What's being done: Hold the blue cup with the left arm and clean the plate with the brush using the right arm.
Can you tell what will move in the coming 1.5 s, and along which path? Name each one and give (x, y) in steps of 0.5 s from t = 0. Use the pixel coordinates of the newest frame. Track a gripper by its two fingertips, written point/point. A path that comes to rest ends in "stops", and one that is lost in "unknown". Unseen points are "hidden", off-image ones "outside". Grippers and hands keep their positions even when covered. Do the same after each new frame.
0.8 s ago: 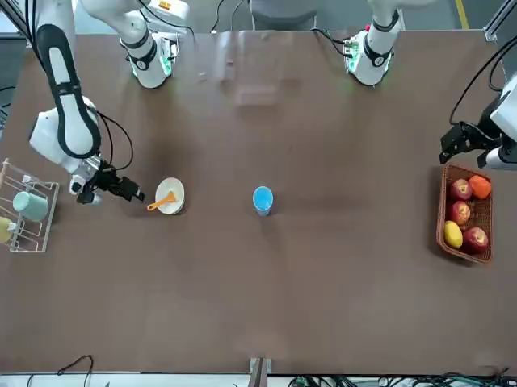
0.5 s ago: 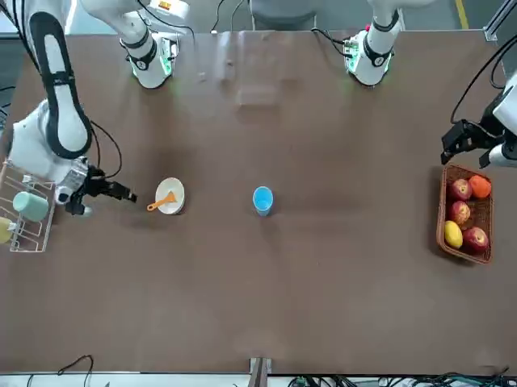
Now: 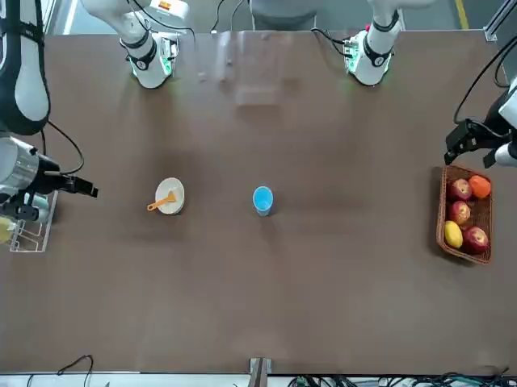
left gripper: (96, 197)/(98, 190) (82, 202)/(84, 196) (79, 192)/(81, 186) (69, 177)/(72, 170)

